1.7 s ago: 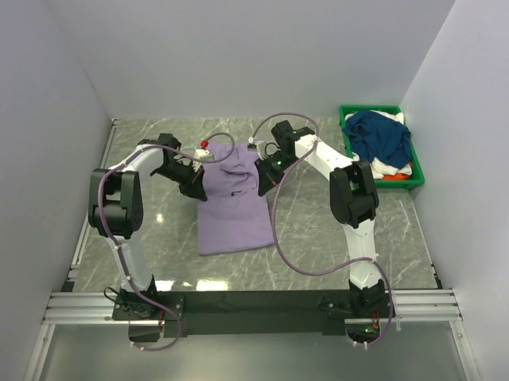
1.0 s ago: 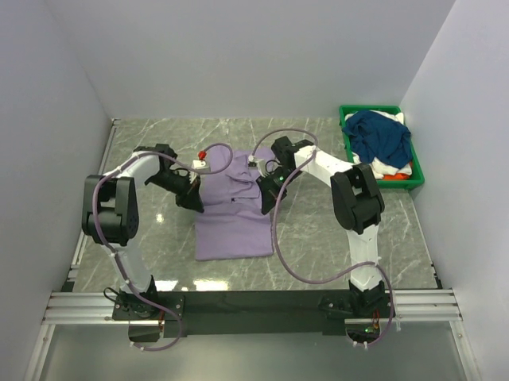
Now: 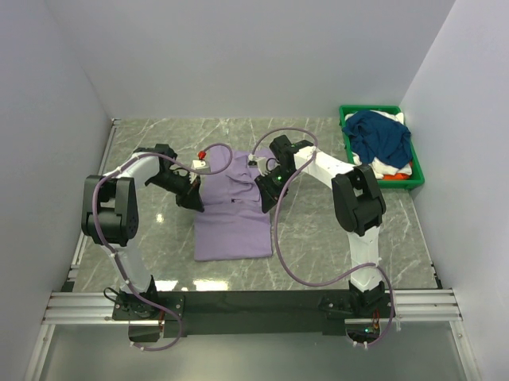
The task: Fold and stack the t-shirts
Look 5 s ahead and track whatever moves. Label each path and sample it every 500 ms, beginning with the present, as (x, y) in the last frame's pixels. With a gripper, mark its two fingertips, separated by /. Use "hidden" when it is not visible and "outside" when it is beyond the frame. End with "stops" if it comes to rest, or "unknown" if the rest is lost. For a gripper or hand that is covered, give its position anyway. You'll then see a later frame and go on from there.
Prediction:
purple t-shirt: (234, 206) (234, 206) (233, 204) (232, 202) (233, 202) (234, 202) (234, 202) (234, 202) (238, 208) (242, 213) (235, 205)
robot's left gripper: (204, 210)/(204, 210) (204, 211)/(204, 211) (202, 200)/(202, 200) (203, 194)/(204, 198) (187, 212)/(188, 225) (192, 243)/(189, 259) (201, 246)/(199, 256) (201, 250)/(200, 254) (200, 252)/(200, 252) (198, 252)/(198, 252) (201, 193)/(201, 193)
robot's right gripper: (263, 212)/(265, 210) (264, 207)/(264, 207) (261, 201)/(261, 201) (262, 204)/(266, 201) (265, 227)/(270, 216) (264, 250)/(266, 238) (265, 251)/(266, 244) (266, 255)/(267, 248) (268, 257)/(268, 257) (275, 262)/(275, 262) (272, 207)/(272, 207)

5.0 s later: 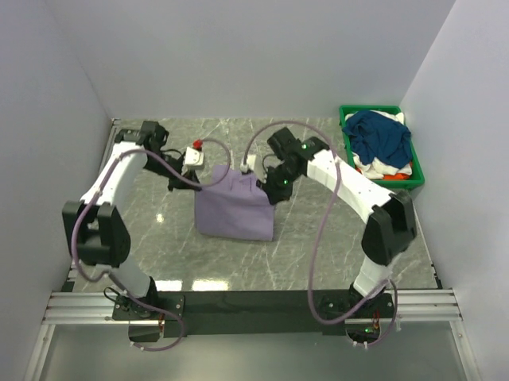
purple t-shirt: (235, 205) (241, 197) (250, 200) (249, 220) (247, 232) (247, 229) (247, 229) (241, 203) stops
robot's left gripper: (202, 189)/(202, 189) (215, 159)/(215, 159) (223, 173)/(223, 173) (212, 213)/(212, 213) (213, 200)/(213, 202) (197, 184)/(202, 187) (219, 204)/(222, 204) (217, 178)/(220, 176) (229, 211)/(232, 209) (217, 215)/(220, 212) (222, 235)/(224, 234)
robot's right gripper: (271, 203)/(271, 203) (275, 174)/(275, 174) (281, 177)/(281, 177) (275, 210)/(275, 210) (274, 199)/(274, 199) (280, 188)/(284, 186) (260, 205)/(262, 205) (260, 180)/(264, 181) (251, 213)/(255, 214) (258, 221)/(261, 222) (264, 233)/(267, 234)

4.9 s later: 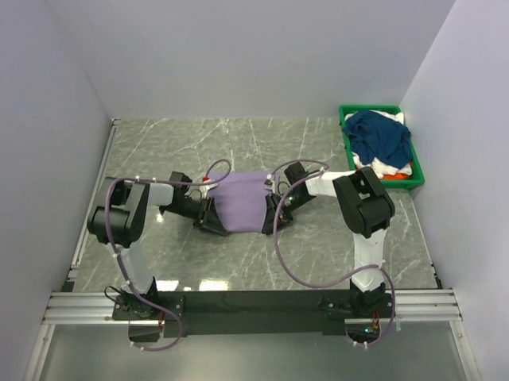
purple t-shirt: (243, 202) (242, 200) (241, 198) (212, 182) (168, 160) (157, 157) (156, 155) (151, 148) (143, 139) stops
robot's left gripper: (224, 233)/(226, 232) (205, 200)/(210, 200) (242, 203)/(254, 206) (212, 190)/(224, 190) (151, 168)/(161, 163) (152, 162)/(164, 154) (151, 163)/(165, 165) (145, 162)/(159, 162) (139, 152)/(154, 153) (127, 113)/(152, 116) (169, 169)/(190, 175)
robot's right gripper: (262, 232)/(265, 233) (273, 212)/(278, 212) (308, 197)/(317, 196) (313, 200)/(323, 199) (314, 201)/(325, 200) (315, 199)/(325, 198) (315, 199)/(325, 198) (315, 199)/(326, 198) (317, 200)/(327, 199) (321, 183)/(333, 181) (319, 185)/(338, 180)

